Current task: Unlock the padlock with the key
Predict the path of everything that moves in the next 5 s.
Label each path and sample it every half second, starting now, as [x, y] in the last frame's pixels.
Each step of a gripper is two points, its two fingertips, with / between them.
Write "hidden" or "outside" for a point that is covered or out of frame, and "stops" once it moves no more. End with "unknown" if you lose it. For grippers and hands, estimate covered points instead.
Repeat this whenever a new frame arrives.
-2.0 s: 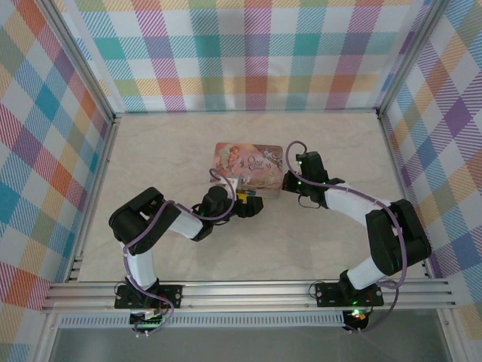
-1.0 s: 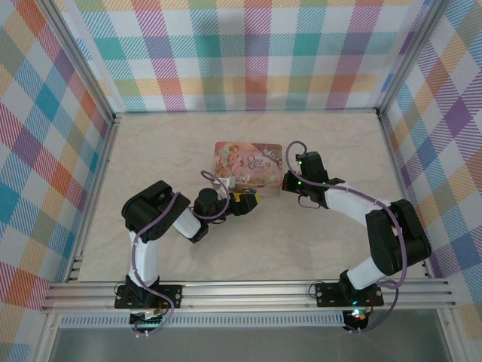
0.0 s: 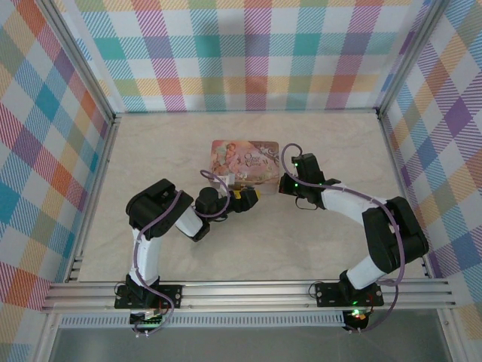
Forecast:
small blue padlock: [248, 189] [245, 190] [245, 188] [244, 188] [242, 187] stops
robot's left gripper: [249, 192]/[259, 192] [243, 194]/[251, 193] [246, 190]/[254, 189] [246, 191]/[253, 190] [245, 192]/[248, 192] [243, 191]/[249, 189] [242, 189]/[249, 187] [241, 189]/[247, 187] [241, 187]/[244, 186] [241, 188]/[242, 188] [240, 192]/[242, 192]
robot's right gripper: [281, 183]/[282, 183] [281, 183]/[282, 183] [280, 184]/[280, 184] [280, 184]/[280, 184] [279, 184]/[279, 184] [278, 184]/[278, 185] [277, 184]/[278, 184] [277, 182]/[277, 182] [277, 182]/[277, 182] [277, 182]/[277, 182] [280, 171]/[280, 171]

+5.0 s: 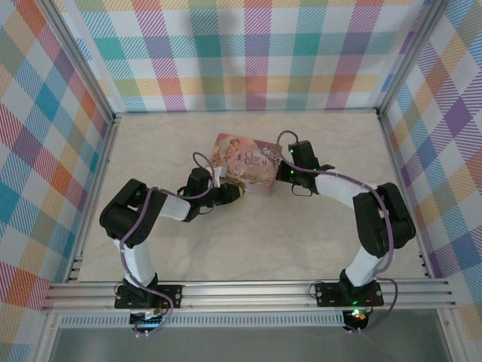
pink illustrated tin box: [245, 164] [240, 162] [237, 162] [236, 163] [236, 162] [236, 159] [236, 157] stops
small silver key: hidden hidden hidden hidden hidden [278, 173] [279, 180] [270, 187] [256, 193] [253, 191] [252, 188]
robot's right gripper: [280, 171]/[280, 171] [275, 161]/[275, 161] [273, 161]/[273, 161] [270, 156]/[270, 156] [274, 162]/[274, 162] [280, 170]/[281, 170] [285, 174]/[285, 174] [272, 182]/[273, 182] [259, 192]/[259, 192] [256, 188]/[256, 188] [254, 186]/[254, 187]

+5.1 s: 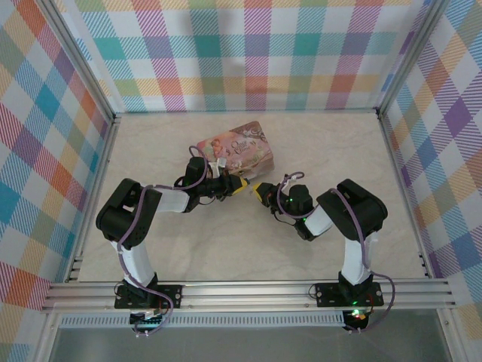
small blue padlock: [247, 181] [246, 180] [245, 179] [244, 179] [242, 176] [241, 176] stops
small silver key: [252, 188] [251, 186] [249, 185] [247, 184] [245, 182] [244, 181] [242, 183] stops
robot's left gripper: [246, 185]/[246, 185] [246, 184]/[246, 184] [245, 183]/[245, 183] [245, 183]/[245, 183] [243, 181]/[243, 181] [241, 180]/[242, 180] [240, 187]/[243, 184] [236, 190]/[242, 185] [233, 184]/[240, 179] [232, 176]/[237, 171] [234, 172]/[235, 171]
robot's right gripper: [254, 186]/[254, 186] [254, 185]/[254, 185] [252, 184]/[252, 185] [250, 183]/[250, 184] [247, 180]/[247, 180] [246, 179]/[246, 180] [244, 180]/[244, 180] stops

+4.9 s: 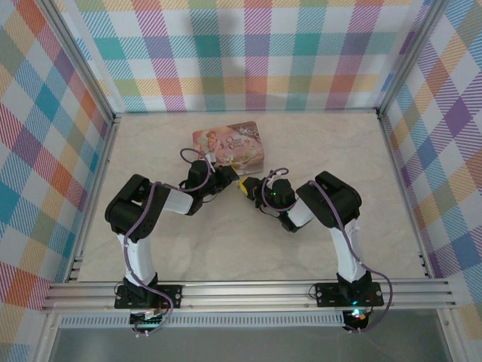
pink illustrated tin box: [229, 150] [227, 149] [228, 153] [228, 158] [227, 162] stops
small blue padlock: [238, 179] [236, 177] [235, 181] [232, 185] [230, 190] [228, 192] stops
small silver key: [240, 183] [239, 182] [238, 186] [236, 190] [232, 195] [230, 198] hidden hidden hidden hidden hidden
robot's left gripper: [234, 172]/[235, 171] [234, 172]/[235, 171] [234, 175]/[234, 174] [232, 184]/[233, 183] [233, 187]/[234, 186] [233, 187]/[234, 186] [233, 187]/[234, 186] [233, 187]/[234, 186] [232, 188]/[233, 187] [226, 193]/[232, 187] [198, 189]/[211, 180]
robot's right gripper: [240, 181]/[240, 181] [239, 179]/[239, 179] [251, 185]/[252, 189] [248, 195]/[254, 195] [235, 197]/[244, 194] [232, 199]/[241, 195] [230, 198]/[237, 194] [231, 196]/[238, 193] [234, 197]/[234, 197] [234, 201]/[234, 200] [229, 203]/[235, 200]

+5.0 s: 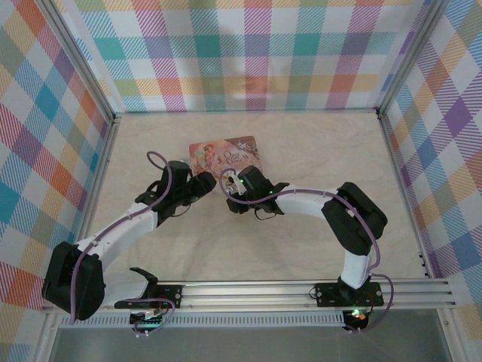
pink illustrated tin box: [226, 164] [226, 164] [233, 161] [235, 161] [237, 160] [238, 159] [240, 162] [241, 165] [242, 167] stops
small blue padlock: [230, 195] [230, 195] [236, 191] [237, 190] [239, 189] [240, 189] hidden hidden hidden hidden hidden
robot's left gripper: [199, 190]/[212, 180] [187, 175]/[202, 165] [199, 165]/[211, 158] [204, 164]/[216, 157] [205, 164]/[216, 157] [205, 164]/[217, 158] [206, 165]/[218, 158] [208, 166]/[219, 159] stops
robot's right gripper: [230, 203]/[235, 201] [236, 206]/[243, 202] [250, 201]/[258, 198] [245, 204]/[253, 201] [238, 196]/[246, 193] [240, 194]/[243, 193] [245, 196]/[245, 196] [248, 200]/[248, 200] [247, 199]/[247, 199] [243, 199]/[243, 199] [234, 199]/[234, 198]

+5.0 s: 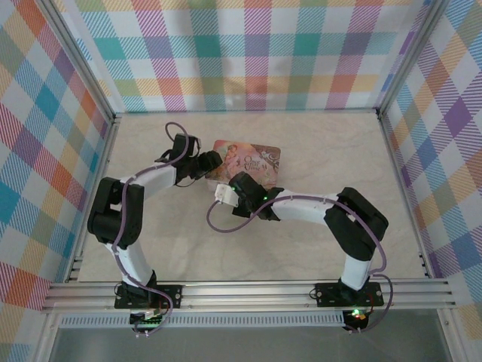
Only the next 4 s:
robot's left gripper: [209, 169]/[220, 162] [198, 170]/[210, 162] [195, 181]/[208, 173] [192, 187]/[210, 174] [191, 193]/[209, 180] [190, 193]/[208, 180] [167, 179]/[191, 169] [139, 185]/[166, 179] [147, 184]/[172, 179]
robot's right gripper: [234, 199]/[234, 198] [244, 197]/[244, 197] [280, 182]/[280, 182] [313, 193]/[313, 193] [313, 198]/[313, 198] [305, 188]/[320, 191] [310, 170]/[337, 175] [327, 179]/[354, 183] [324, 174]/[350, 176]

